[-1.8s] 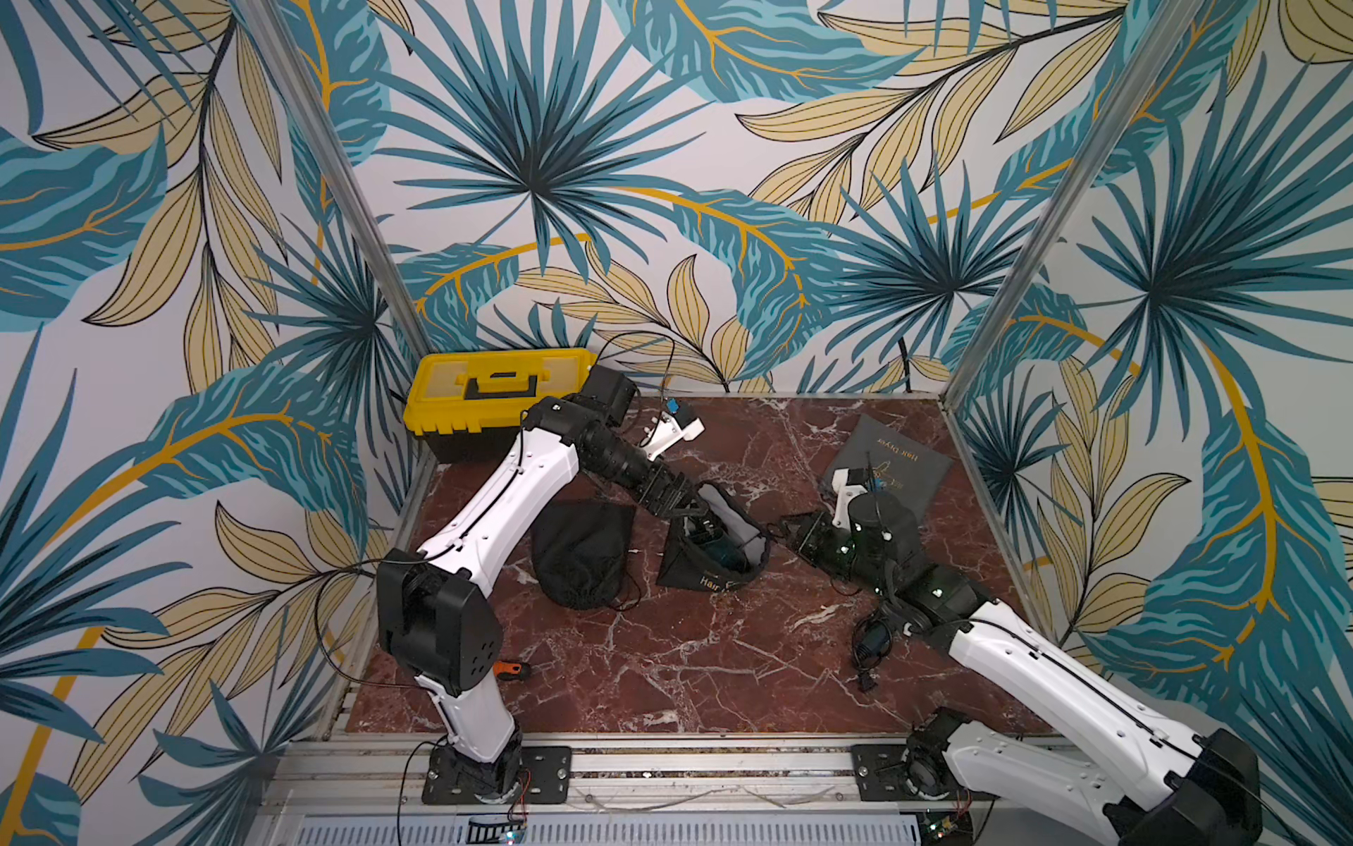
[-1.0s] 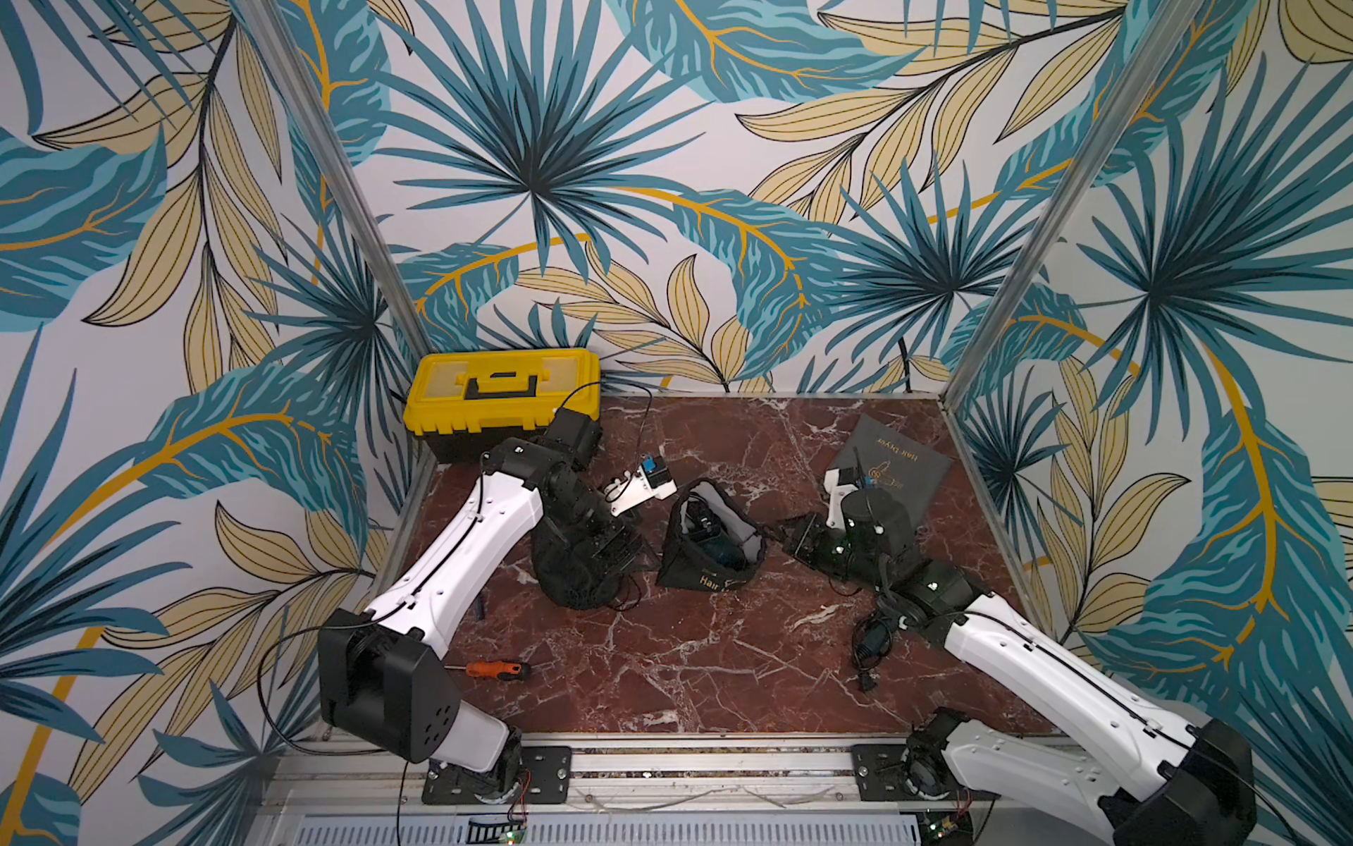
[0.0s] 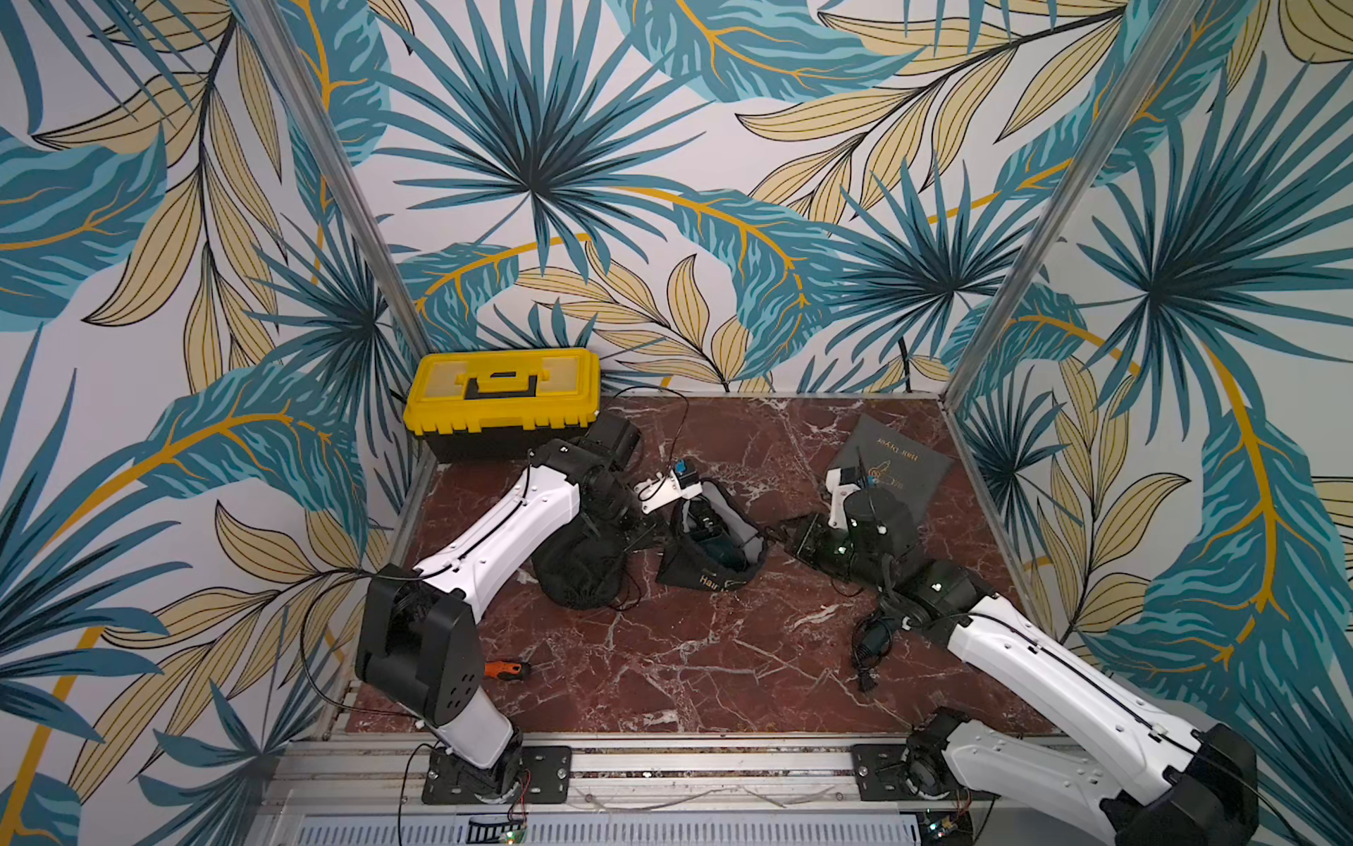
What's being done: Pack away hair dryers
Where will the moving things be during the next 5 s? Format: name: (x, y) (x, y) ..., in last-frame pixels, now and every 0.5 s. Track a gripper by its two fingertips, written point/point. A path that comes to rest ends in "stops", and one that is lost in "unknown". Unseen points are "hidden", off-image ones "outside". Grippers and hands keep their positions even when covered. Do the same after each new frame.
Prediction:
black drawstring bag with gold logo: (710, 539) (712, 541) (718, 547) (711, 543) (703, 525) (698, 516) (690, 513) (690, 501) stops
robot's left gripper: (669, 536)/(673, 544) (661, 529)/(661, 529) (624, 485)/(624, 485) (591, 444)/(591, 444) (560, 416)/(560, 416) (543, 409)/(543, 409) (553, 391)/(553, 391) (606, 346)/(606, 346) (641, 423)/(641, 423) (649, 487)/(649, 487) (620, 532)/(620, 532)
robot's right gripper: (778, 526)/(778, 526) (785, 526)/(785, 526) (847, 514)/(847, 514) (895, 524)/(895, 524) (906, 527)/(906, 527) (906, 523)/(906, 523) (879, 515)/(879, 515) (854, 488)/(854, 488) (795, 526)/(795, 526) (751, 561)/(751, 561) (714, 585)/(714, 585)

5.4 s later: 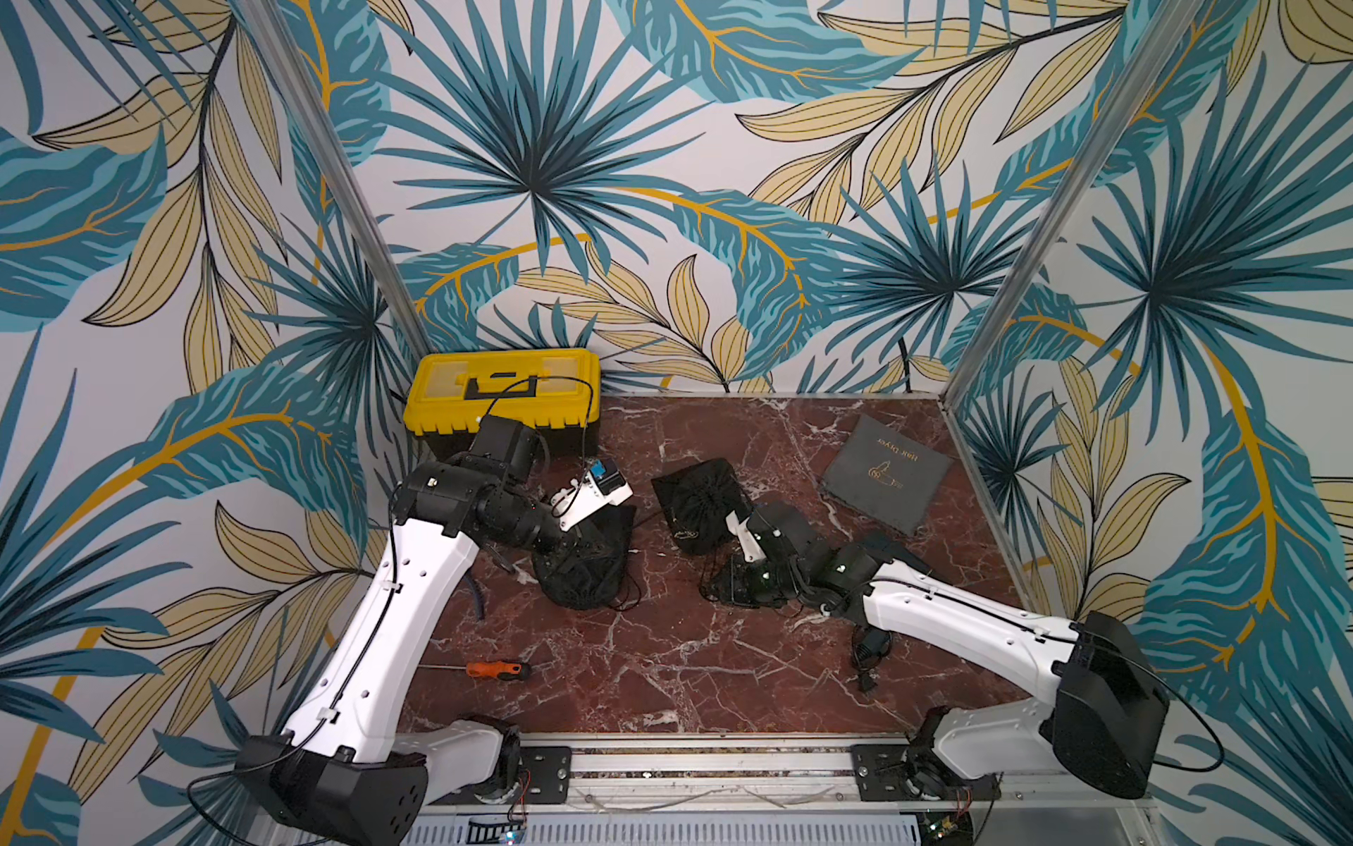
black drawstring bag with gold logo: (702, 503) (699, 505) (698, 509) (700, 523) (698, 545) (690, 583) (675, 602) (658, 582) (641, 567) (645, 533) (660, 525)
robot's left gripper: (610, 551)/(610, 551) (626, 541)/(626, 541) (631, 563)/(631, 563) (616, 591)/(616, 591) (612, 581)/(612, 581) (638, 546)/(638, 546) (660, 522)/(660, 522) (676, 505)/(676, 505) (678, 474)/(683, 481) (661, 458)/(685, 489) (661, 446)/(686, 481)
robot's right gripper: (709, 588)/(711, 589) (721, 561)/(750, 563) (717, 501)/(747, 502) (729, 447)/(749, 452) (710, 520)/(725, 525) (732, 539)/(754, 548) (734, 591)/(752, 602) (685, 611)/(701, 621) (648, 577)/(662, 586) (656, 512)/(670, 520) (708, 497)/(736, 505)

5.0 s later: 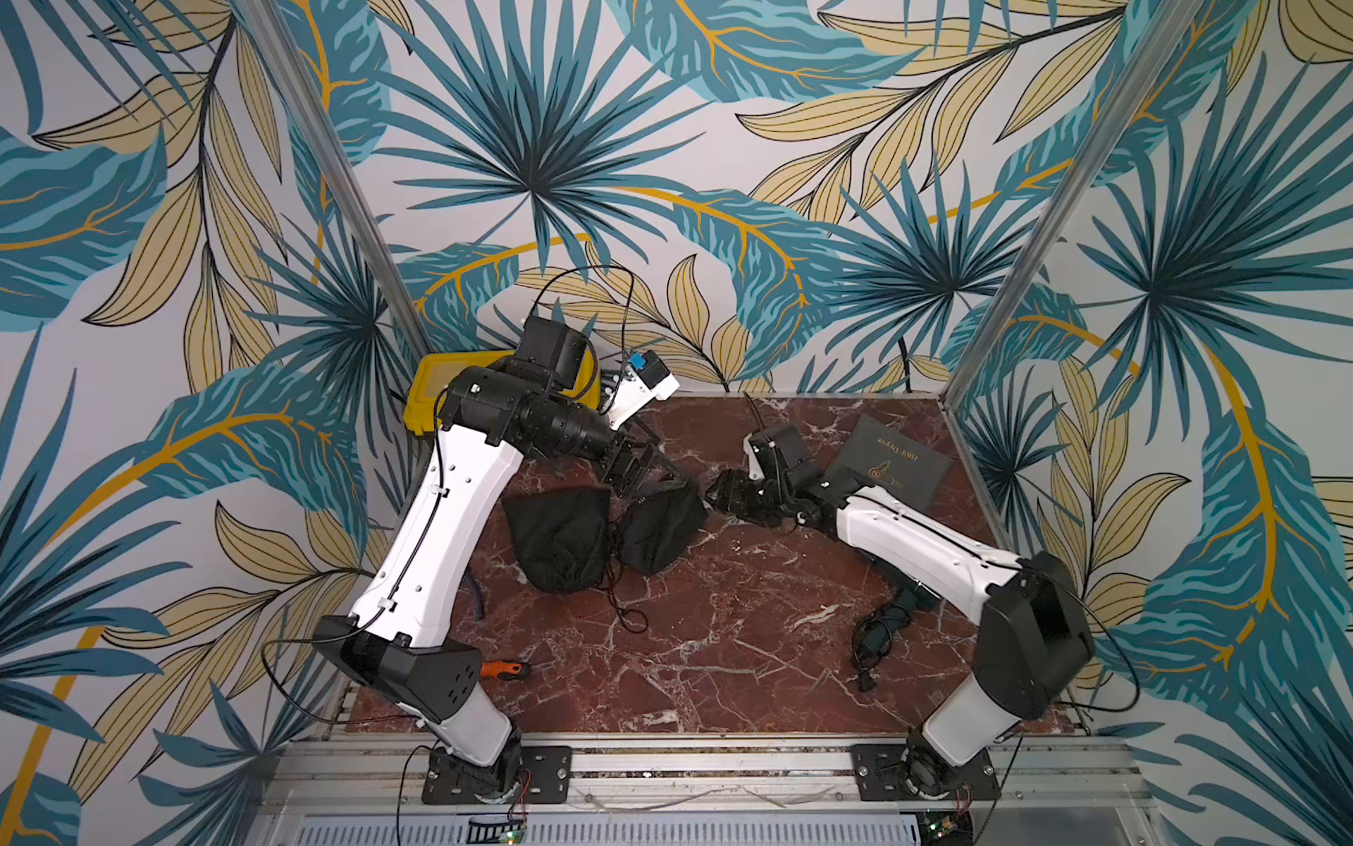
flat grey pouch: (886, 472) (886, 472) (886, 472) (884, 474) (879, 480) (847, 493) (808, 508) (790, 522) stops
robot's left gripper: (661, 446)/(686, 481) (677, 448)/(697, 480) (685, 456)/(705, 485) (680, 460)/(701, 490) (678, 469)/(699, 498) (676, 468)/(697, 499) (672, 465)/(694, 499) (673, 463)/(694, 497) (682, 458)/(700, 492) stops
robot's right gripper: (708, 497)/(736, 505) (829, 559)/(877, 578) (859, 509)/(861, 510) (854, 472)/(857, 474) (838, 482)/(846, 486) (798, 494)/(808, 498) (748, 533)/(759, 536) (766, 502)/(796, 513) (875, 602)/(914, 634) (862, 622)/(896, 656) (864, 624)/(891, 649)

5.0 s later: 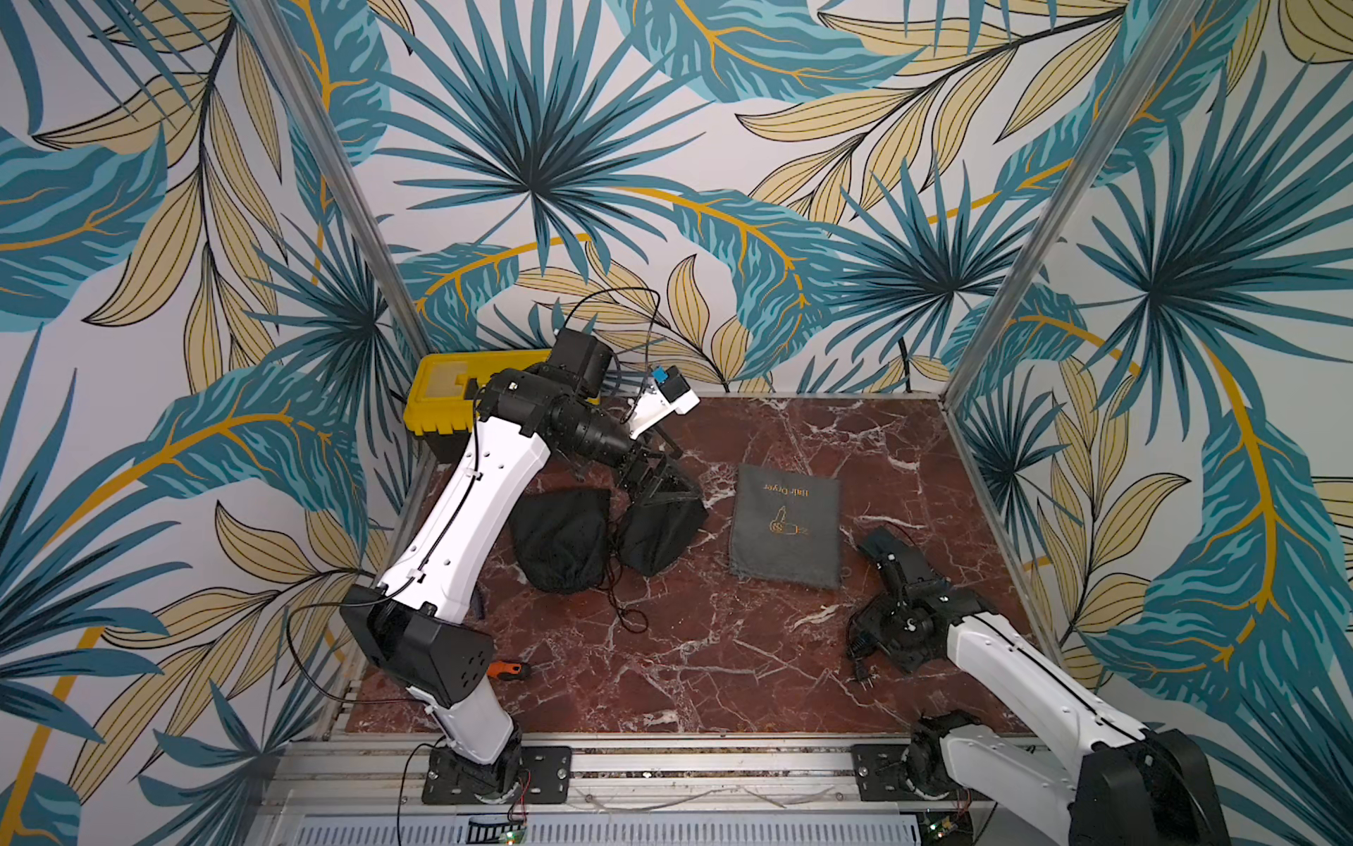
teal hair dryer: (890, 592) (890, 590) (887, 585) (877, 582) (871, 583) (868, 584) (867, 584) (863, 574) (852, 546) (820, 506) (736, 501)
robot's left gripper: (683, 458)/(700, 493) (683, 458)/(700, 493) (684, 424)/(706, 457) (676, 402)/(703, 426) (675, 423)/(699, 446) (672, 425)/(695, 453) (671, 428)/(694, 456) (670, 435)/(692, 464) (668, 427)/(692, 455) (676, 380)/(695, 400) (672, 415)/(685, 442)
robot's right gripper: (864, 624)/(891, 649) (864, 625)/(882, 640) (877, 614)/(896, 627) (870, 611)/(887, 621) (863, 620)/(879, 628) (858, 619)/(889, 634) (856, 606)/(889, 621) (858, 609)/(884, 621) (860, 604)/(879, 613) (813, 536)/(834, 534) (762, 531)/(783, 519)

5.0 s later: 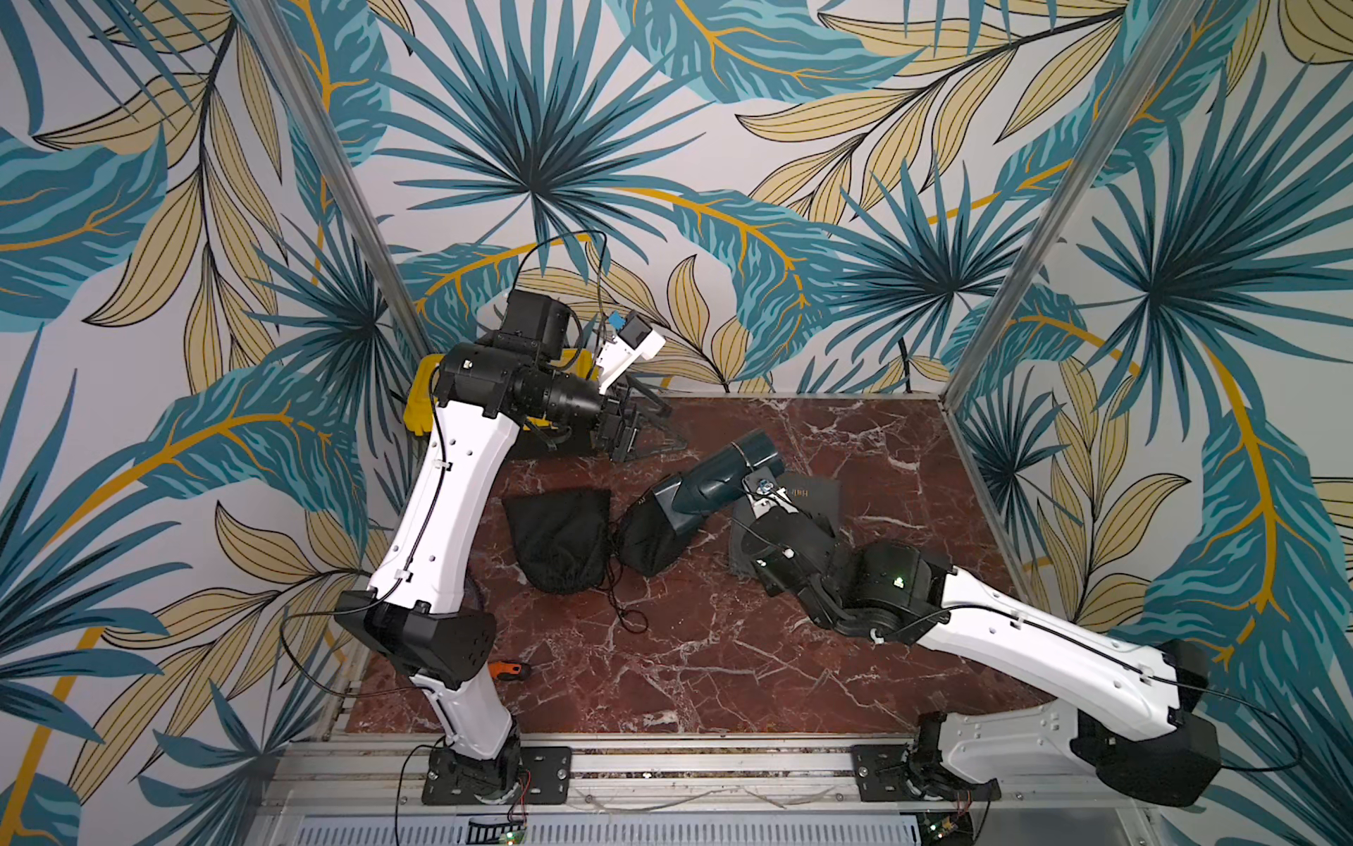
teal hair dryer: (736, 501) (712, 510) (702, 514) (698, 516) (701, 518) (704, 520) (706, 516) (707, 512) (703, 502) (696, 478) (690, 474)
robot's left gripper: (672, 415)/(685, 442) (686, 470)/(695, 503) (688, 492)/(694, 520) (688, 505)/(692, 525) (686, 508)/(690, 531) (688, 506)/(688, 535) (704, 506)/(701, 535) (704, 505)/(702, 532) (709, 490)/(707, 511) (707, 476)/(705, 492) (701, 478)/(701, 490)
robot's right gripper: (762, 531)/(783, 519) (748, 531)/(768, 516) (741, 526)/(760, 511) (737, 527)/(755, 510) (726, 536)/(763, 505) (787, 560)/(828, 536) (763, 568)/(794, 545) (766, 568)/(783, 553) (726, 550)/(740, 541) (695, 521)/(706, 516) (691, 519)/(702, 516)

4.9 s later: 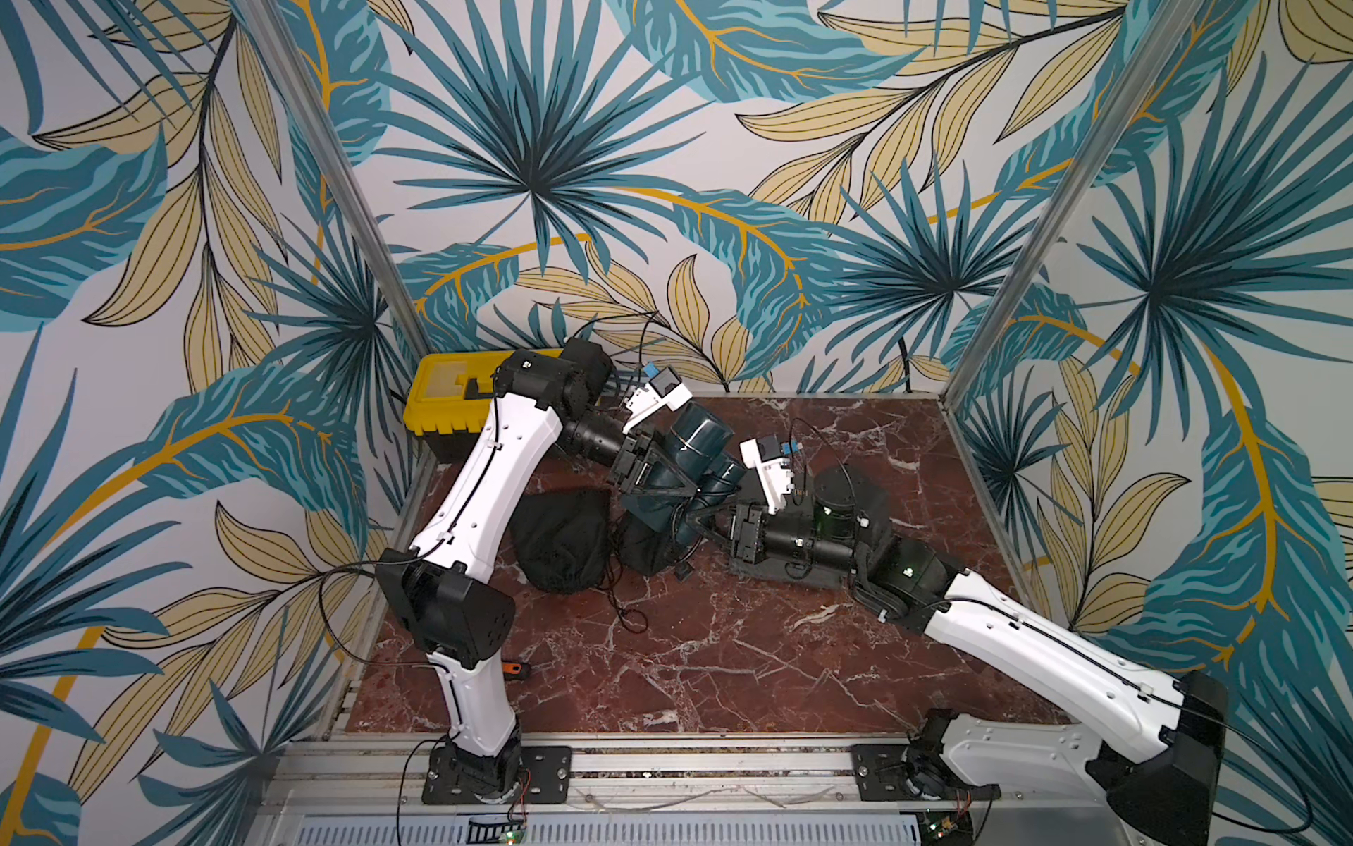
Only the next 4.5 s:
robot's left gripper: (700, 478)/(700, 491) (706, 458)/(701, 468) stops
robot's right gripper: (687, 518)/(698, 516) (730, 519)/(745, 509) (709, 519)/(722, 511) (696, 508)/(705, 501) stops

